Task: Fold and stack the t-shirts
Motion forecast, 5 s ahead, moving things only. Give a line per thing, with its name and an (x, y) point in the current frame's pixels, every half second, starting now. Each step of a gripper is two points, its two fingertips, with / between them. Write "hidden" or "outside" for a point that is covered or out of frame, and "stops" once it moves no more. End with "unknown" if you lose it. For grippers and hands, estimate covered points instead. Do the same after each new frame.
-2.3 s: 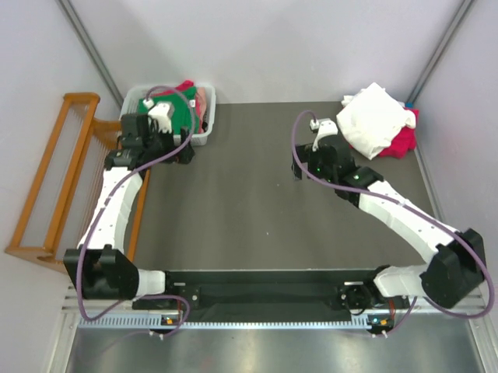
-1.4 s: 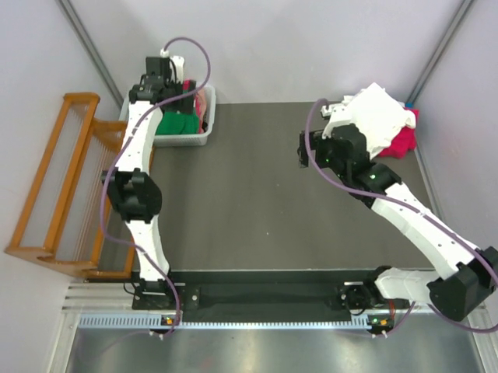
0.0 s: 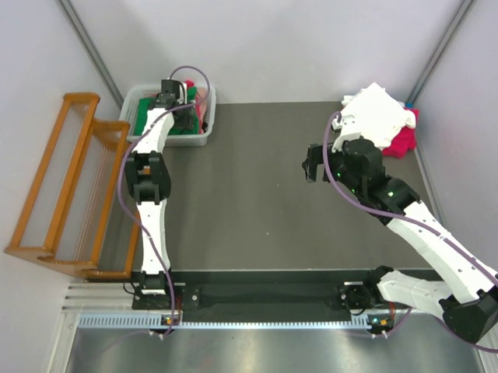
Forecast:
green t-shirt: (166, 113) (181, 123) (196, 132) (212, 141) (261, 227) (273, 278) stops
robot's left gripper: (171, 128)/(188, 129) (180, 129)/(180, 129) (192, 105)/(192, 105) (207, 123)/(207, 123) (256, 185)/(261, 200) (245, 186)/(253, 207) (210, 176)/(224, 188) (209, 229)/(215, 248) (219, 242)/(218, 265) (235, 259)/(232, 279) (246, 271)/(241, 288)
robot's right gripper: (303, 163)/(331, 156) (301, 166)/(328, 159) (291, 173)/(317, 165) (293, 173)/(319, 165) (301, 166)/(329, 159) (302, 170)/(330, 161) (286, 213)/(309, 196) (307, 166)/(339, 161) (318, 150)/(349, 151) (321, 149)/(352, 152) (324, 145)/(355, 147)

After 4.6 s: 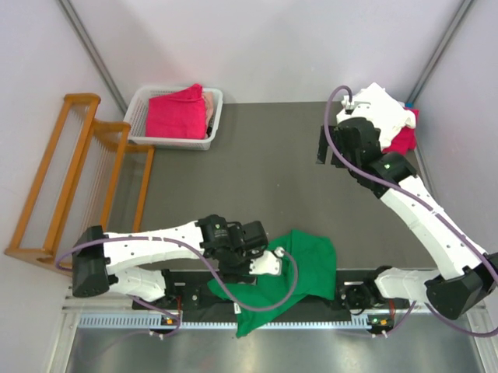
green t-shirt: (277, 277) (277, 277) (275, 266) (262, 207) (257, 195) (257, 196) (257, 196) (257, 196) (257, 196) (258, 197) (269, 193)
robot's left gripper: (236, 261)/(232, 281) (246, 272)/(241, 289) (243, 288)/(243, 288) (242, 160)/(242, 160) (236, 166)/(241, 171) (207, 153)/(213, 155) (174, 172)/(178, 172) (167, 174)/(171, 173) (166, 178)/(170, 178) stops
robot's right gripper: (321, 150)/(352, 152) (324, 144)/(355, 146) (330, 146)/(362, 149) (327, 147)/(358, 151) (327, 149)/(357, 152) (299, 170)/(326, 167) (233, 196)/(254, 178) (234, 201)/(252, 184) (234, 180)/(250, 168) (241, 182)/(241, 182) (300, 147)/(300, 147)

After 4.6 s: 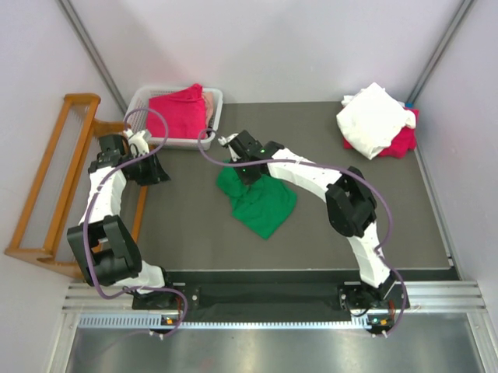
green t-shirt: (258, 197) (271, 192) (284, 188) (294, 184) (296, 180) (296, 180) (296, 180) (296, 180) (297, 178) (300, 171) (303, 164)
robot's left gripper: (166, 180)/(170, 179) (166, 181)/(170, 180) (165, 177)/(169, 177) (212, 175)/(216, 177) (256, 188)/(259, 190) (256, 162)/(262, 164) (263, 178)/(271, 182) (267, 176)/(269, 176) (262, 181)/(262, 181) (249, 178)/(249, 178) (243, 173)/(243, 173)
robot's right gripper: (246, 182)/(246, 182) (315, 139)/(315, 139) (304, 150)/(330, 148) (288, 163)/(313, 158) (305, 141)/(332, 140) (322, 128)/(350, 132) (316, 135)/(342, 138) (311, 140)/(338, 143) (305, 155)/(329, 156) (313, 166)/(314, 166) (349, 135)/(349, 135)

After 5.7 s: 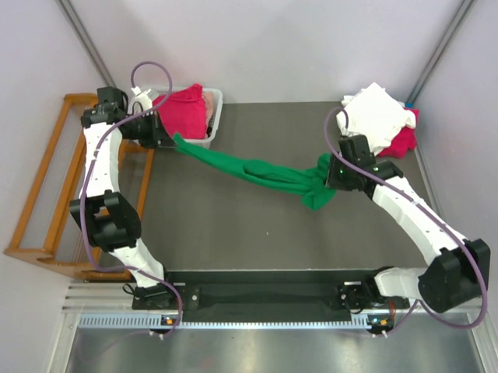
green t-shirt: (268, 174) (260, 185) (251, 195) (245, 202) (245, 202) (251, 198) (276, 188) stops
robot's left gripper: (175, 146)/(175, 146) (171, 148)/(184, 147) (182, 157)/(197, 159) (191, 172)/(206, 174) (188, 170)/(203, 172) (187, 169)/(202, 172) (190, 167)/(206, 170) (217, 174)/(231, 178) (218, 169)/(229, 172) (208, 168)/(223, 171) (216, 170)/(217, 170)
robot's right gripper: (326, 182)/(333, 183) (319, 195)/(346, 199) (303, 200)/(327, 203) (295, 190)/(314, 192) (303, 191)/(303, 191) (313, 170)/(313, 170) (331, 152)/(331, 152) (326, 161)/(326, 161) stops

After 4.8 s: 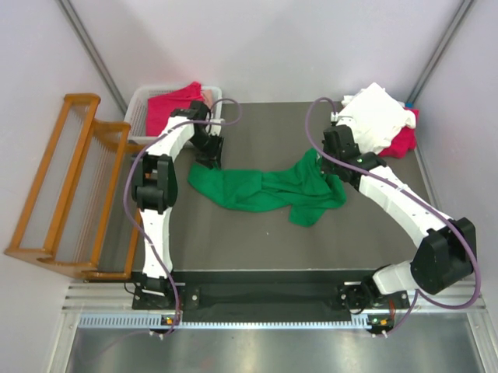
green t-shirt: (278, 187) (278, 187) (278, 187) (279, 187) (279, 187) (279, 187) (278, 187) (275, 187) (266, 194) (257, 201) (254, 200)
robot's left gripper: (213, 169)/(220, 170) (216, 171)/(216, 171) (201, 179)/(203, 181) (203, 173)/(211, 178) (241, 189)/(249, 199) (245, 178)/(257, 189) (242, 183)/(242, 183) (224, 170)/(224, 170) (193, 195)/(193, 196) (184, 212)/(185, 214) (205, 184)/(207, 187)

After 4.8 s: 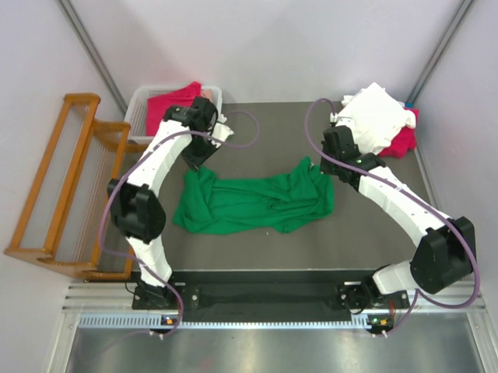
green t-shirt: (254, 200) (254, 200) (254, 200) (254, 200) (254, 200) (257, 195) (250, 147) (244, 167) (240, 192) (242, 207) (246, 210)
robot's left gripper: (195, 171)/(196, 172) (211, 184)/(217, 189) (203, 171)/(215, 179) (202, 167)/(214, 174) (205, 174)/(211, 177) (204, 172)/(204, 172) (162, 107)/(162, 107) (135, 94)/(135, 94) (126, 102)/(127, 102) (157, 142)/(157, 142) (162, 147)/(162, 147)
robot's right gripper: (325, 164)/(325, 164) (325, 165)/(325, 165) (325, 165)/(325, 165) (325, 165)/(325, 165) (325, 165)/(325, 165) (329, 163)/(329, 163) (355, 138)/(355, 138) (384, 139)/(384, 139) (384, 160)/(384, 160) (348, 205)/(348, 205) (321, 192)/(342, 194)

